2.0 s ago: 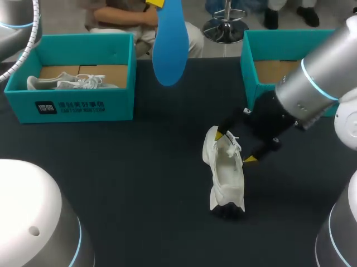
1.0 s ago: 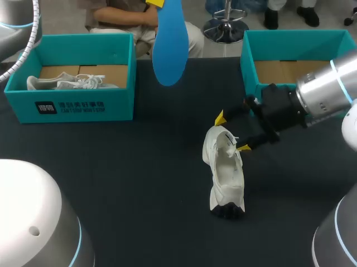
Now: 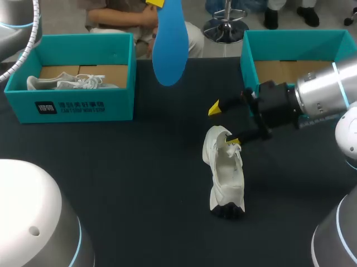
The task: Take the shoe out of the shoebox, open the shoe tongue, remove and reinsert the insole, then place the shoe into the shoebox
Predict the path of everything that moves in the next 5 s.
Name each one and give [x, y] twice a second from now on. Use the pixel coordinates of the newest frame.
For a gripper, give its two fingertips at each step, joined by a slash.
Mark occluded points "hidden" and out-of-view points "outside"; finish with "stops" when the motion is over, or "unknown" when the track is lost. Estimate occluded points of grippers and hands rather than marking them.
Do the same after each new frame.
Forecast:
black and blue insole: [170, 40] [170, 40] [170, 40] [170, 40] [170, 40] [170, 40] [167, 33] [152, 33] [141, 36] [139, 41] [140, 42]
robot's left gripper: [163, 4]/[163, 4] [163, 4]/[163, 4] [163, 4]/[162, 4] [163, 4]/[163, 4] [163, 4]/[163, 4] [163, 4]/[163, 4] outside outside [127, 30]/[127, 31] [126, 35]/[126, 36] [126, 35]/[126, 37]
robot's right gripper: [210, 115]/[225, 139] [207, 110]/[215, 138] [209, 101]/[212, 132] [211, 86]/[214, 117] stops

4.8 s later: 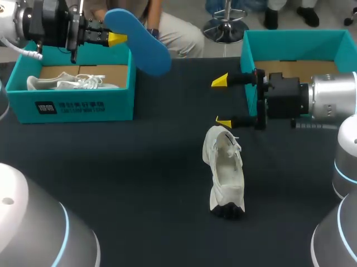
black and blue insole: [139, 42] [142, 41] [139, 46] [143, 68] [151, 91] [169, 109] [184, 115] [189, 115] [191, 114] [192, 121] [192, 122]
robot's left gripper: [126, 35]/[126, 37] [129, 35]/[129, 36] [125, 45]/[125, 47] [129, 70]/[129, 71] [135, 92]/[135, 94] [154, 110]/[154, 111] [172, 116]/[171, 117] [175, 115]/[175, 116] [177, 118]/[176, 119] [169, 99]/[166, 115] [147, 68]/[139, 98]
robot's right gripper: [212, 86]/[216, 117] [212, 86]/[216, 117] [212, 86]/[216, 117] [212, 86]/[216, 117] [212, 86]/[216, 117] [212, 86]/[216, 117] [212, 86]/[216, 117] [213, 95]/[215, 109] [214, 101]/[214, 103] stops

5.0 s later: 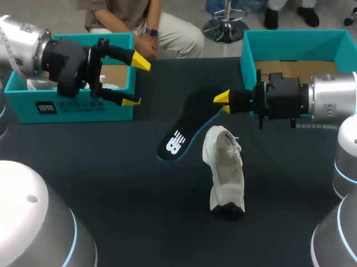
black and blue insole: [192, 122] [193, 122] [193, 123] [193, 123] [194, 125] [195, 126] [206, 129] [219, 131] [217, 130] stops
robot's left gripper: [147, 68]/[139, 98] [147, 59]/[129, 83] [148, 57]/[127, 79] [172, 54]/[140, 71] [196, 45]/[160, 58] [200, 45]/[162, 55] [200, 45]/[163, 54] [200, 45]/[163, 55] [200, 45]/[162, 55] [200, 37]/[164, 51] [175, 48]/[147, 70]
robot's right gripper: [214, 101]/[214, 103] [214, 101]/[214, 103] [214, 101]/[214, 103] [214, 101]/[214, 103] [214, 101]/[214, 103] [213, 102]/[213, 103] [223, 106]/[223, 108] [235, 105]/[235, 106] [230, 102]/[230, 103] stops

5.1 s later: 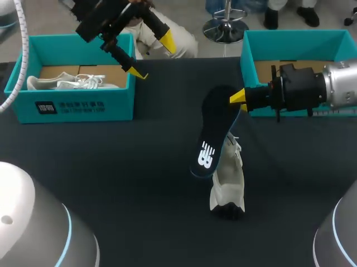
black and blue insole: [215, 130] [215, 130] [215, 130] [215, 130] [215, 130] [215, 130] [215, 130] [215, 130] [215, 131] [213, 133] [211, 136]
robot's left gripper: [172, 52]/[147, 75] [162, 58]/[147, 87] [161, 74]/[150, 104] [161, 75]/[150, 104] [161, 77]/[151, 105] [170, 92]/[163, 118] [198, 96]/[192, 122] [211, 97]/[205, 123] [220, 108]/[217, 121] [222, 117]/[222, 119] [217, 119]/[216, 121]
robot's right gripper: [230, 102]/[230, 103] [230, 102]/[230, 103] [230, 102]/[230, 103] [230, 102]/[230, 103] [230, 102]/[230, 103] [230, 102]/[230, 103] [230, 102]/[230, 103] [230, 102]/[230, 103] [230, 102]/[230, 103] [230, 103]/[230, 104] [231, 94]/[233, 106]

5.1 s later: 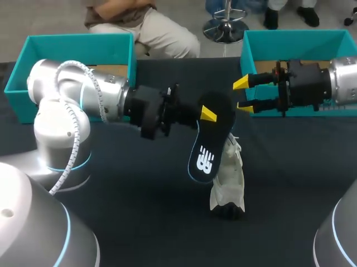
black and blue insole: [211, 137] [204, 140] [202, 138] [204, 139] [202, 139] [203, 140] [204, 142] [204, 143] [204, 144] [204, 147] [208, 162]
robot's left gripper: [215, 119]/[214, 121] [207, 123]/[207, 125] [206, 121]/[206, 123] [207, 121]/[206, 123] [206, 122]/[206, 124] [207, 123]/[206, 125] [208, 125]/[207, 127] [209, 128]/[209, 130] [209, 127]/[208, 129] [209, 129]/[209, 131] [212, 151]/[212, 154]
robot's right gripper: [234, 88]/[237, 104] [255, 70]/[268, 97] [266, 64]/[288, 89] [263, 63]/[290, 85] [268, 68]/[301, 80] [273, 74]/[308, 78] [278, 74]/[315, 77] [282, 73]/[318, 76] stops

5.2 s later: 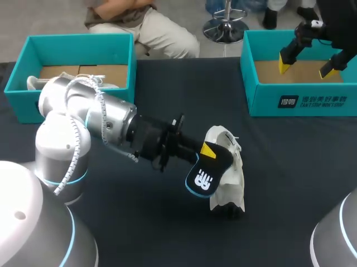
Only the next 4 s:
black and blue insole: [210, 169] [207, 177] [208, 182] [210, 182] [214, 182] [218, 183] [223, 182] stops
robot's left gripper: [214, 158]/[213, 160] [212, 169]/[211, 171] [213, 175]/[212, 177] [213, 176]/[212, 178] [218, 174]/[217, 176] [223, 175]/[222, 177] [226, 175]/[225, 177] stops

